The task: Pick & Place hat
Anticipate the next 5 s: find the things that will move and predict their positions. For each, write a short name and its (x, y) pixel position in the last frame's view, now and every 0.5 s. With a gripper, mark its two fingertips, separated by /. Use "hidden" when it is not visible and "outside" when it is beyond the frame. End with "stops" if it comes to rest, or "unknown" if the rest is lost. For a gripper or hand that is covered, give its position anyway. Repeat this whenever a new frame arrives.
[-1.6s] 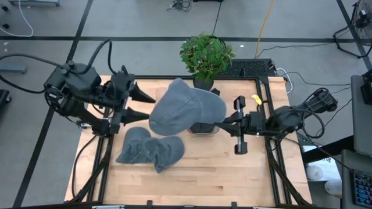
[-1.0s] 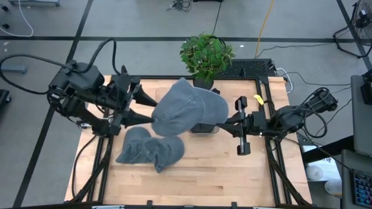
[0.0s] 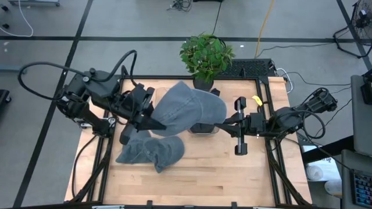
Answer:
gray baseball cap: (185, 109) (184, 115) (178, 119) (165, 118) (153, 118) (155, 118) (159, 114) (163, 112) stops
robot's left gripper: (168, 124)/(166, 128) (166, 129)/(166, 129) (163, 130)/(163, 130) (155, 130)/(155, 131) (151, 126)/(151, 127) (155, 119)/(155, 120) (158, 115)/(158, 116) (162, 112)/(162, 112) stops
robot's right gripper: (215, 122)/(215, 122) (214, 124)/(214, 122) (213, 136)/(213, 120) (225, 160)/(220, 146) (226, 162)/(221, 148) (222, 157)/(219, 143) (230, 149)/(227, 139) (235, 147)/(231, 138) (242, 145)/(236, 136) (250, 140)/(243, 130) (241, 149)/(236, 140)

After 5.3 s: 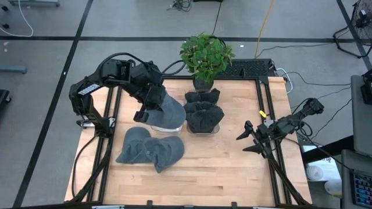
gray baseball cap: (164, 110) (163, 112) (172, 119) (173, 109) (172, 101) (170, 96) (169, 94) (169, 99) stops
robot's left gripper: (163, 110)/(163, 110) (163, 110)/(163, 110) (170, 120)/(170, 121) (169, 112)/(169, 112) (168, 94)/(168, 95) (163, 85)/(163, 85) (164, 87)/(164, 88) (163, 93)/(163, 93) (168, 88)/(167, 91) (169, 80)/(168, 91) (164, 79)/(167, 93)

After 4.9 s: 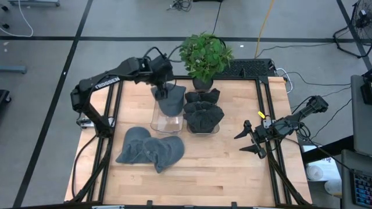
robot's left gripper: (164, 76)/(167, 90) (167, 92)/(168, 100) (170, 104)/(170, 105) (169, 103)/(169, 103) (170, 108)/(170, 108) (166, 97)/(166, 100) (161, 93)/(163, 102) (150, 100)/(157, 113) (136, 119)/(145, 128) (127, 138)/(138, 145) (122, 154)/(135, 156)

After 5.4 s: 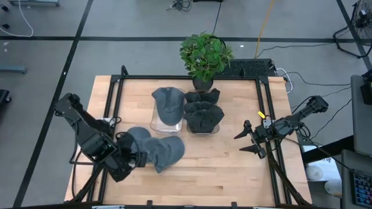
gray baseball cap: (163, 152) (163, 152) (163, 152) (163, 152) (164, 152) (164, 154) (164, 159) (156, 164) (143, 155) (137, 144) (142, 138)
robot's left gripper: (131, 159)/(144, 160) (139, 154)/(150, 154) (142, 160)/(152, 158) (145, 156)/(153, 152) (144, 152)/(150, 150) (146, 151)/(147, 151) (148, 159)/(149, 159) (149, 158)/(150, 159) (137, 157)/(137, 158) (127, 144)/(127, 145) (128, 142)/(127, 143)

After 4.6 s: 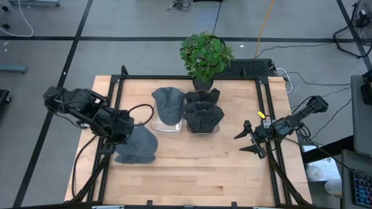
gray baseball cap: (137, 141) (143, 138) (150, 130) (161, 111) (167, 100) stops
robot's left gripper: (126, 142)/(126, 143) (128, 142)/(127, 143) (140, 128)/(140, 129) (152, 102)/(152, 103) (157, 93)/(156, 94) (155, 97)/(154, 98) (161, 97)/(160, 98) (169, 98)/(168, 99) (169, 92)/(167, 95) (170, 81)/(167, 95) (167, 81)/(164, 93)

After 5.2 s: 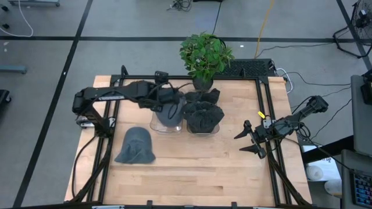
robot's left gripper: (165, 81)/(163, 93) (166, 93)/(165, 104) (167, 100)/(167, 103) (167, 104)/(167, 104) (167, 103)/(167, 104) (165, 104)/(165, 107) (155, 104)/(155, 106) (148, 111)/(149, 113) (141, 125)/(147, 129) (124, 145)/(135, 147) (126, 155)/(137, 153)

